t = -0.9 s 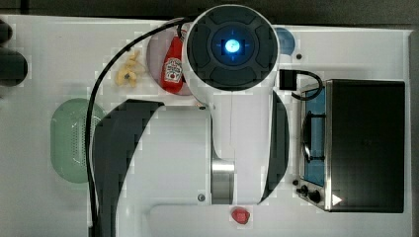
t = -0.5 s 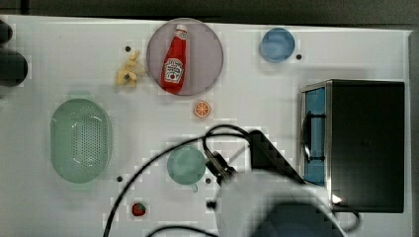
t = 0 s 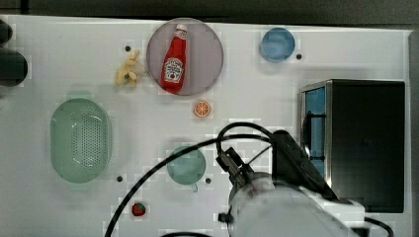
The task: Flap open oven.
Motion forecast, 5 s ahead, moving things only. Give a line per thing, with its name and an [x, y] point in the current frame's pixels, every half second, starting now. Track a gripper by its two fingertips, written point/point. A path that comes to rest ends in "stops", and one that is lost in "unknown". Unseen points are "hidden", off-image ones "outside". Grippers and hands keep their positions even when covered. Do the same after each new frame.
blue oven door with black handle: [315, 136] [315, 136] [315, 136] [315, 136] [315, 136] [315, 136] [315, 136] [315, 136] [308, 136] [295, 135] [281, 135]
gripper: [259, 196]/[234, 163] [246, 182]/[236, 169] [272, 173]/[259, 164] [320, 157]/[307, 152] [331, 149]/[319, 146] [329, 145]/[317, 143] [327, 142]/[317, 140] [327, 141]/[316, 141] [314, 137]/[303, 137] [289, 134]/[279, 135] [262, 141]/[254, 142]

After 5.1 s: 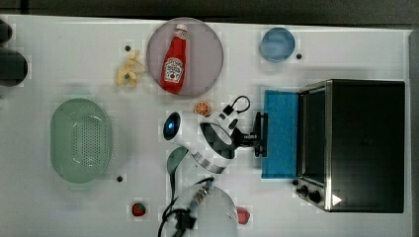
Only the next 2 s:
gripper: [260, 143]/[252, 144] [256, 142]/[249, 143] [251, 142]/[244, 141] [232, 124]/[224, 117] [242, 119]/[232, 108]

